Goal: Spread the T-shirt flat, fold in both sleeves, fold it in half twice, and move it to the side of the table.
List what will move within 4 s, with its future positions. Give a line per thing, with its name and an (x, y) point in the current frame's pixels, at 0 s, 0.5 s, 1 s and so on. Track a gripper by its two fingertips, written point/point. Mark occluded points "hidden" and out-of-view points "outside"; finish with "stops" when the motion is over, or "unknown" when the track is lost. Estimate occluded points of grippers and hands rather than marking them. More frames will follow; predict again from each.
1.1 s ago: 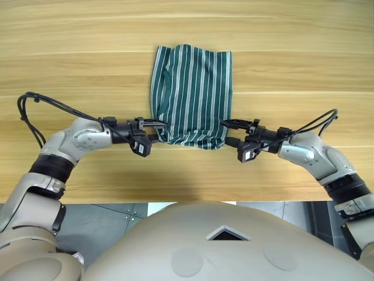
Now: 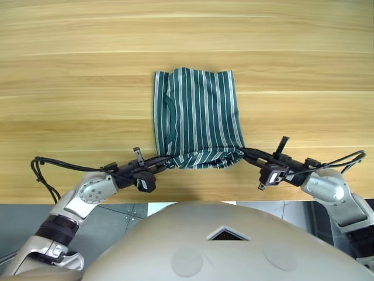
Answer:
green striped T-shirt: (198, 119) (198, 104) (198, 92) (196, 82) (196, 78) (202, 76) (236, 75) (326, 82) (342, 88)
left gripper: (175, 156)/(174, 160) (173, 113)/(174, 118) (174, 74)/(176, 80) (157, 35)/(171, 56) (84, 27)/(115, 43) (49, 46)/(85, 52) (56, 68)/(89, 69) (42, 76)/(75, 72) (16, 80)/(52, 68)
right gripper: (238, 148)/(237, 152) (236, 108)/(234, 115) (233, 67)/(228, 77) (252, 33)/(231, 58) (264, 7)/(220, 23) (254, 19)/(211, 27) (267, 50)/(241, 59) (348, 67)/(329, 72) outside

